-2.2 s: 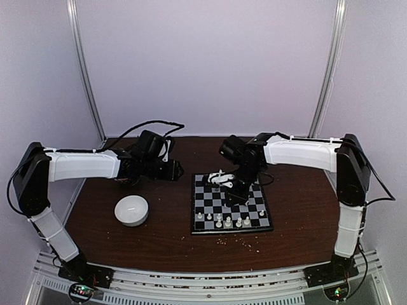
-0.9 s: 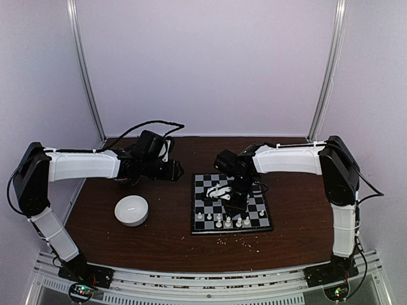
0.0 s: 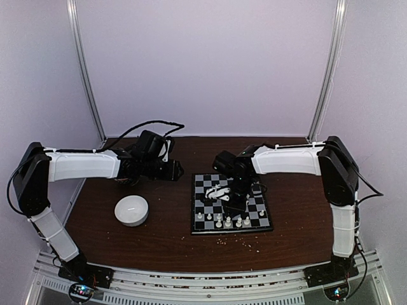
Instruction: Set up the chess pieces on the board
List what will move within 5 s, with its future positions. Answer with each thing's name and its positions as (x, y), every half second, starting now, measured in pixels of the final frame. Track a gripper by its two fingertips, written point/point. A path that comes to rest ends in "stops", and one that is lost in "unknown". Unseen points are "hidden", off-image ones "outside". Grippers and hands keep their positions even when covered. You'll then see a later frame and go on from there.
white rook: hidden (246, 195) (246, 195) (246, 195) (246, 195) (245, 194) (249, 189) (258, 197) (263, 218) stops
robot's left gripper: (172, 171)/(183, 172) (172, 173)/(182, 174) (178, 170)/(188, 172) (180, 172)/(190, 173) stops
robot's right gripper: (228, 219)/(229, 215) (230, 195)/(231, 189) (248, 184)/(250, 179) (246, 192)/(249, 187) (247, 194)/(248, 192) (245, 192)/(246, 190) (246, 190)/(247, 188) (263, 197)/(264, 194) (264, 219)/(264, 216) stops

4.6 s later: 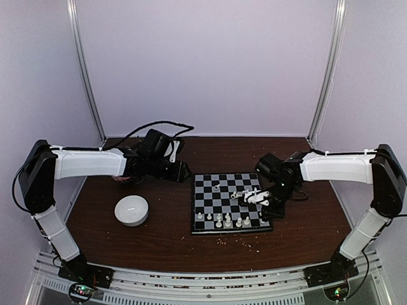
white pawn: (245, 191) (245, 191) (245, 191) (245, 191) (245, 191) (245, 191) (245, 191) (246, 189) (245, 176) (243, 168) hidden
robot's left gripper: (181, 173)/(191, 174) (181, 173)/(191, 174) (181, 173)/(191, 174) (189, 166)/(199, 167) (192, 164)/(202, 166) (192, 165)/(202, 166) (192, 165)/(202, 167) (193, 166)/(202, 168) (214, 164)/(219, 167) (232, 164)/(233, 168) (240, 168)/(241, 171)
robot's right gripper: (264, 220)/(264, 217) (264, 221)/(264, 218) (265, 218)/(265, 212) (259, 190)/(261, 184) (249, 190)/(252, 183) (247, 192)/(249, 185) (247, 196)/(249, 190) (248, 194)/(249, 191) (248, 175)/(249, 172) (245, 173)/(245, 171) (243, 174)/(244, 171)

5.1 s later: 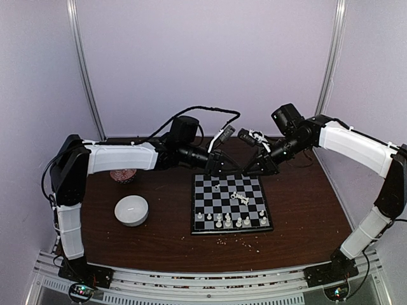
white pawn: hidden hidden hidden hidden (231, 186) (234, 196) (234, 209) (235, 214) stops
robot's left gripper: (241, 170)/(242, 172) (241, 172)/(241, 172) (242, 172)/(243, 173) (242, 174)/(243, 174) (233, 177)/(233, 178) (233, 196)/(233, 197) (236, 208)/(236, 209) (238, 213)/(238, 214) (238, 214)/(238, 215) stops
robot's right gripper: (243, 175)/(244, 172) (243, 176)/(243, 173) (243, 177)/(243, 174) (243, 179)/(244, 175) (269, 183)/(270, 176) (273, 186)/(276, 181) (272, 186)/(276, 180) (272, 187)/(275, 181) stops

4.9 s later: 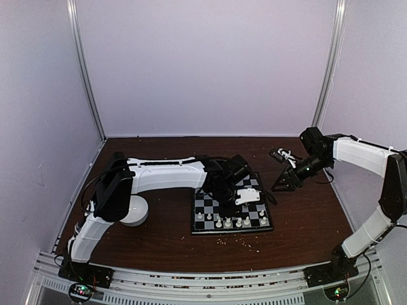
white pawn: hidden hidden (217, 187) (217, 187) (217, 187) (217, 187) (217, 187) (217, 187) (216, 184) (225, 177) (234, 178)
robot's left gripper: (238, 216)/(239, 217) (240, 206)/(240, 213) (232, 178)/(235, 185) (205, 158)/(212, 161) (210, 173)/(217, 176) (214, 182)/(220, 186) (213, 185)/(219, 189) (215, 187)/(218, 189) (211, 190)/(213, 192) (223, 177)/(225, 179) (231, 181)/(233, 183)
robot's right gripper: (272, 189)/(275, 184) (273, 184)/(276, 178) (282, 154)/(292, 140) (262, 177)/(266, 171) (258, 184)/(263, 178) (262, 184)/(266, 178) (263, 184)/(267, 179) (263, 184)/(267, 179) (260, 180)/(265, 176) (244, 179)/(248, 180) (238, 175)/(240, 179)

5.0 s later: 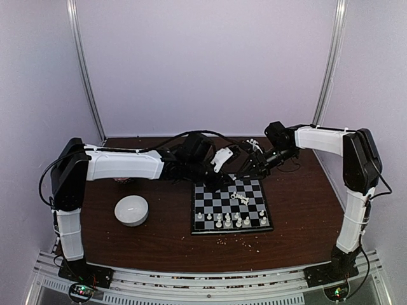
white pawn: (234, 178) (236, 177) hidden hidden (256, 203) (251, 210) (247, 214) stops
robot's left gripper: (231, 181)/(233, 183) (234, 178)/(236, 180) (236, 178)/(237, 180) (234, 177)/(238, 182) (220, 173)/(226, 179) (211, 164)/(218, 168) (212, 163)/(218, 166) (212, 163)/(219, 166) (213, 164)/(220, 167) stops
robot's right gripper: (238, 175)/(241, 179) (236, 176)/(238, 180) (237, 175)/(238, 178) (238, 178)/(239, 178) (256, 191)/(257, 190) (251, 212)/(252, 210) (247, 213)/(248, 211) (246, 216)/(246, 214) (245, 215)/(246, 213) (245, 216)/(246, 212) (253, 186)/(255, 180)

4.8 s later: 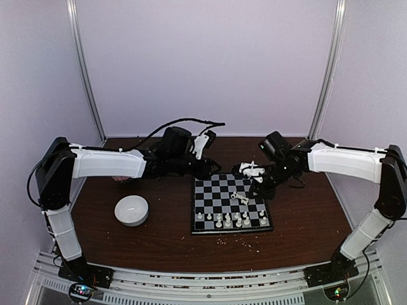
white chess piece: (245, 199) (245, 199) (245, 199) hidden hidden hidden hidden (241, 195) (236, 187) (233, 184) (233, 184)
robot's left gripper: (214, 165)/(220, 169) (213, 167)/(220, 170) (212, 170)/(218, 174) (212, 170)/(219, 173) (212, 170)/(219, 173) (213, 169)/(219, 172) (213, 169)/(219, 173) (221, 171)/(223, 170) (226, 179)/(226, 175) (231, 185)/(232, 181) (232, 184)/(233, 181)
robot's right gripper: (249, 197)/(251, 191) (249, 199)/(251, 194) (246, 206)/(247, 201) (244, 207)/(246, 202) (242, 207)/(244, 202) (242, 205)/(244, 201) (243, 204)/(245, 201) (240, 195)/(242, 192) (239, 193)/(240, 190) (235, 188)/(236, 185) (234, 189)/(235, 186)

